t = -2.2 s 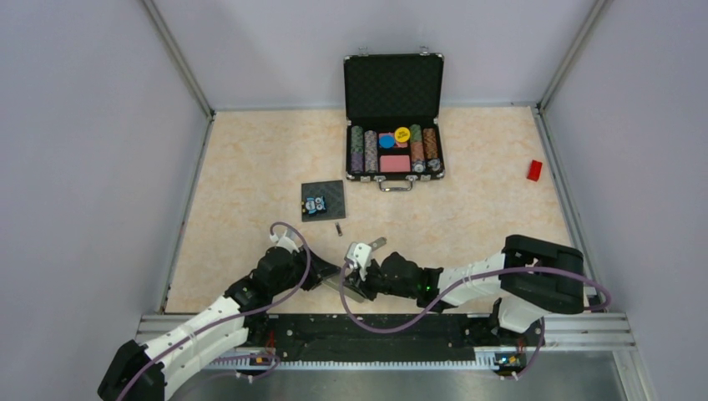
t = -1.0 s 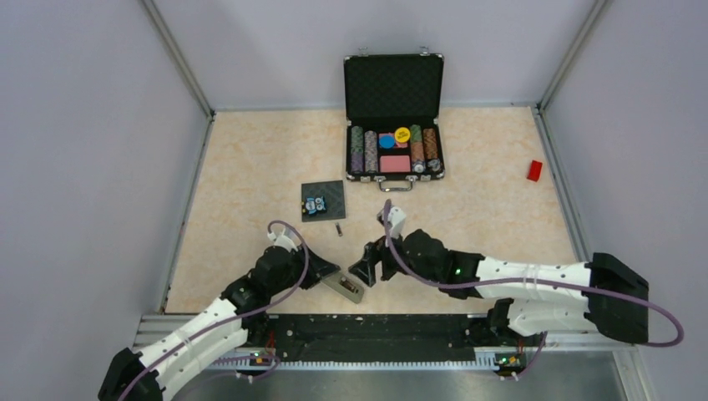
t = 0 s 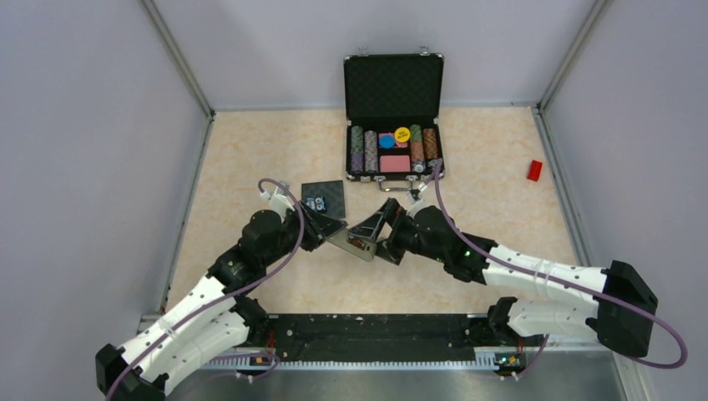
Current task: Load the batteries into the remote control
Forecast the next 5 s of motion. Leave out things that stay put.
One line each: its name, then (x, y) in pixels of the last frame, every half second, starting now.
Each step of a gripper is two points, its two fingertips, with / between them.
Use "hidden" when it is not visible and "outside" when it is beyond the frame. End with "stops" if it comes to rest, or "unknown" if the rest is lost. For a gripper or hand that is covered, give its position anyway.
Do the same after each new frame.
grey remote control: (352, 243) (352, 240) (350, 237) (352, 240) (319, 243) (286, 247) (285, 248) (294, 249) (302, 249) (307, 251) (328, 263)
small black battery: hidden hidden hidden hidden (338, 229) hidden hidden hidden hidden (419, 260) (424, 263)
small black battery: (358, 244) (358, 241) (356, 238) (358, 241) (326, 246) (293, 250) (292, 251) (301, 251) (310, 251) (314, 254) (335, 267)
robot's left gripper: (342, 226)/(345, 223) (342, 224)/(346, 221) (340, 221)/(344, 217) (343, 221)/(346, 218) (312, 222)/(317, 220) (267, 234)/(274, 230) (265, 237)/(271, 233) (268, 237)/(274, 233) (291, 234)/(297, 231) (296, 235)/(302, 232) (324, 248)/(329, 247)
robot's right gripper: (349, 231)/(365, 247) (350, 231)/(364, 246) (352, 233)/(361, 243) (355, 228)/(369, 240) (364, 221)/(379, 220) (332, 230)/(349, 225) (338, 229)/(346, 226) (365, 231)/(366, 231) (418, 248)/(419, 248) (420, 253)/(429, 262) (413, 230)/(424, 228)

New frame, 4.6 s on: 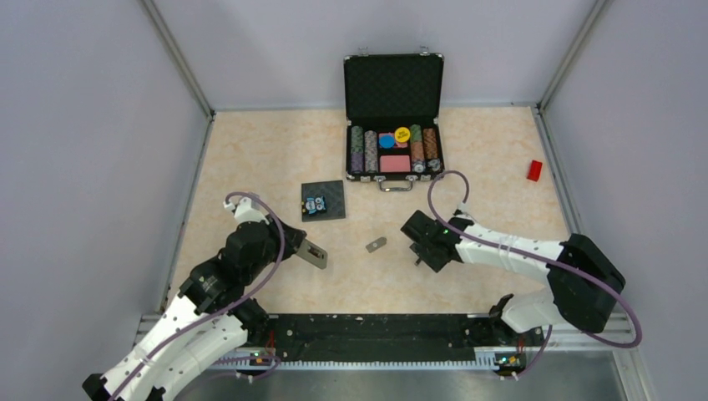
grey remote control: (308, 251) (335, 267) (329, 256) (314, 252) (311, 249) (311, 248) (310, 248) (305, 246) (299, 243) (295, 246) (294, 249)
small black battery: (419, 260) (426, 264) (426, 264) hidden hidden hidden hidden (388, 275) hidden hidden hidden
small black battery: (315, 255) (342, 271) (334, 259) (321, 254) (317, 252) (318, 251) (317, 250) (313, 248) (307, 245) (303, 247) (302, 250)
robot's left gripper: (297, 236)/(303, 233) (330, 249)/(335, 249) (322, 239)/(327, 239) (303, 237)/(308, 235) (301, 235)/(306, 233) (301, 234)/(307, 231) (301, 233)/(306, 230) (298, 232)/(303, 229) (287, 229)/(292, 226) (284, 233)/(290, 230) (282, 236)/(288, 233)
robot's right gripper: (419, 250)/(430, 259) (413, 229)/(422, 224) (416, 246)/(418, 235) (423, 267)/(422, 256) (426, 269)/(425, 258) (424, 265)/(424, 256) (429, 269)/(429, 259) (407, 235)/(410, 229) (382, 270)/(395, 264) (378, 283)/(387, 280) (375, 284)/(376, 283)

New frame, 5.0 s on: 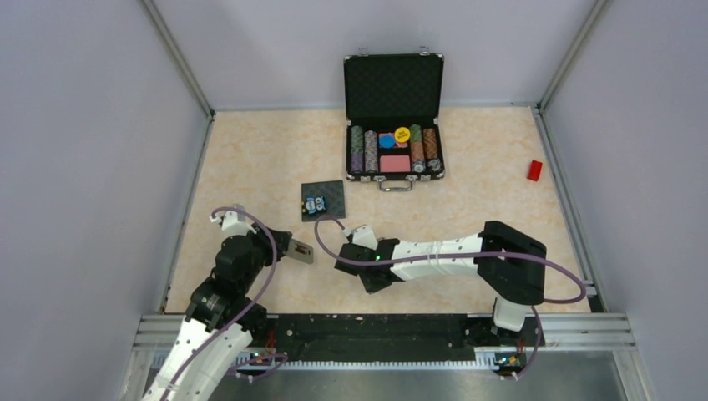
grey remote control: (294, 249) (322, 255) (357, 254) (368, 258) (371, 259) (374, 256) (375, 234) (376, 212) (376, 196) stops
small black battery: hidden hidden (368, 257) hidden hidden (381, 259) (381, 236) (381, 213) (381, 196) stops
small black battery: (302, 250) (328, 258) (361, 256) (370, 257) hidden (378, 260) (379, 238) (380, 216) (380, 199) stops
robot's left gripper: (282, 236)/(288, 233) (313, 238)/(318, 236) (357, 234)/(358, 232) (372, 238)/(373, 236) (374, 239)/(376, 237) (375, 235)/(376, 233) (377, 197)/(377, 194) (373, 183)/(372, 179) (370, 176)/(368, 172) stops
robot's right gripper: (375, 284)/(376, 283) (379, 272)/(380, 272) (374, 261)/(375, 261) (381, 268)/(382, 267) (378, 269)/(381, 266) (374, 255)/(386, 247) (398, 211)/(425, 210) (399, 197)/(414, 204) (395, 192)/(405, 199) (385, 200)/(396, 207) (383, 198)/(390, 205)

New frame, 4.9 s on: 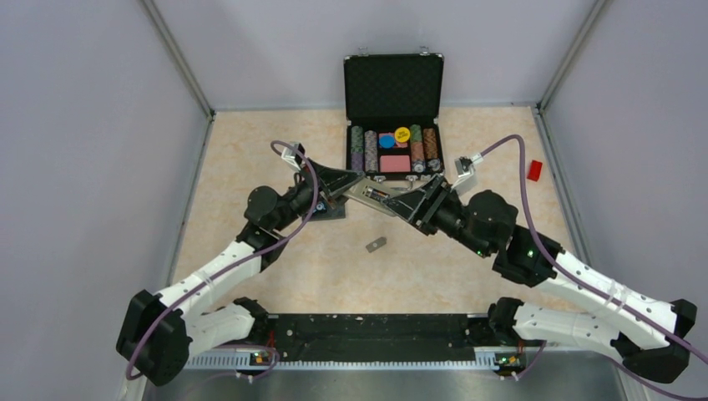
grey remote control: (374, 196) (372, 195) (371, 193) (371, 192) (372, 194) (371, 192) (365, 186) (364, 184) (364, 186) (365, 201) (345, 211)
small black battery: (378, 194) (376, 193) (376, 191) (375, 188) (376, 190) (374, 190) (370, 184) (367, 182) (368, 184) (370, 200) (352, 211)
small black battery: (377, 197) (375, 196) (374, 194) (374, 192) (375, 194) (373, 193) (369, 187) (366, 184) (367, 186) (369, 203) (351, 214)
robot's left gripper: (366, 176)/(364, 172) (364, 176)/(363, 172) (363, 171)/(361, 168) (362, 171)/(361, 167) (363, 174)/(361, 170) (362, 174)/(360, 170) (357, 168)/(356, 164) (355, 166)/(353, 161) (355, 169)/(354, 164) (356, 179)/(356, 176) (339, 192)/(341, 190)
robot's right gripper: (383, 199)/(392, 205) (372, 200)/(378, 205) (366, 202)/(377, 211) (382, 195)/(391, 204) (385, 193)/(391, 199) (382, 193)/(386, 198) (375, 189)/(380, 194) (372, 186)/(378, 191) (373, 191)/(379, 195) (376, 195)/(395, 203) (387, 201)/(410, 201)

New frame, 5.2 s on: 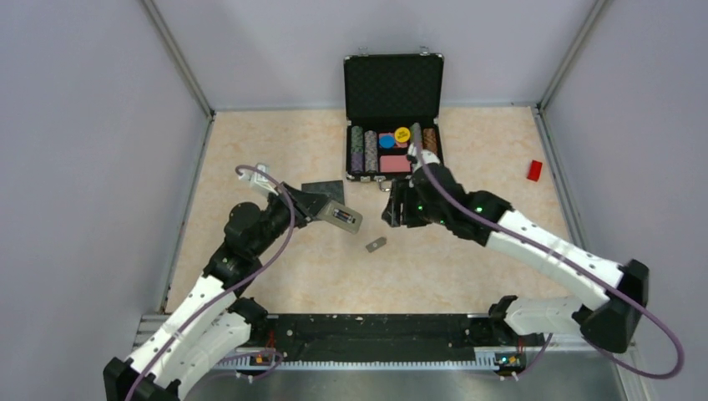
grey remote control: (337, 215) (326, 232) (323, 240) (323, 241) (323, 241) (324, 242) (330, 245) (340, 248) (348, 253) (344, 258) (343, 259)
small black battery: (345, 215) (332, 232) (330, 240) (330, 241) (330, 241) (331, 242) (336, 244) (347, 248) (356, 253) (351, 257) (350, 258)
small black battery: (344, 218) (331, 234) (329, 242) (329, 244) (329, 244) (329, 244) (335, 246) (346, 250) (355, 256) (351, 259) (350, 260)
grey battery cover: (376, 244) (375, 244) (374, 245) (374, 245) (373, 244) (372, 241) (372, 230) (375, 220) (381, 226) (382, 230) (378, 233)
robot's left gripper: (327, 195)/(330, 193) (313, 222)/(316, 219) (311, 224)/(315, 221) (311, 226)/(315, 223) (310, 226)/(314, 223) (311, 228)/(314, 225) (320, 226)/(323, 224) (332, 236)/(336, 233) (337, 242)/(340, 238) (322, 253)/(332, 238) (301, 267)/(313, 247)
robot's right gripper: (384, 215)/(401, 213) (385, 243)/(390, 241) (384, 239)/(388, 237) (378, 235)/(383, 233) (375, 235)/(380, 233) (378, 235)/(378, 235) (379, 221)/(379, 221) (389, 219)/(389, 219) (392, 225)/(392, 225) (392, 229)/(392, 229) (388, 231)/(388, 231)

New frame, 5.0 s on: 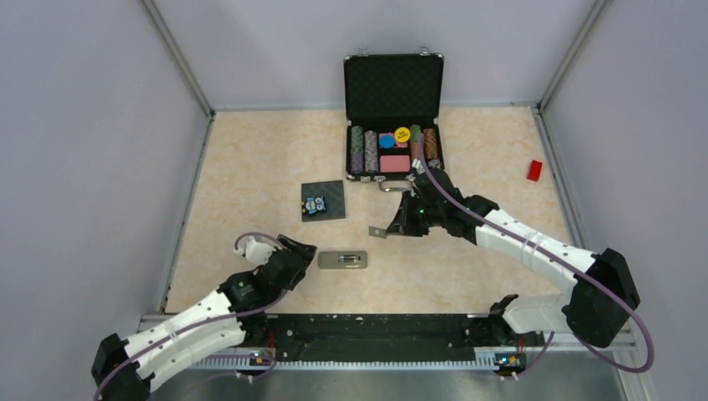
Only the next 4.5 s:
grey battery cover: (378, 233) (375, 234) (373, 233) (371, 234) (370, 232) (368, 229) (366, 219) (371, 222) (372, 218) (371, 204)
robot's left gripper: (301, 267)/(313, 247) (340, 229)/(358, 223) (366, 226)/(377, 227) (353, 220)/(371, 221) (360, 228)/(367, 228) (364, 228)/(364, 228) (357, 218)/(357, 218) (368, 221)/(368, 221) (369, 224)/(369, 224) (358, 197)/(372, 219)
robot's right gripper: (388, 231)/(388, 231) (383, 232)/(383, 233) (378, 233)/(378, 233) (378, 232)/(378, 232) (376, 230)/(377, 230) (371, 226)/(384, 227) (374, 228)/(376, 215) (375, 229)/(373, 212) (374, 233)/(373, 223) (374, 215)/(374, 214)

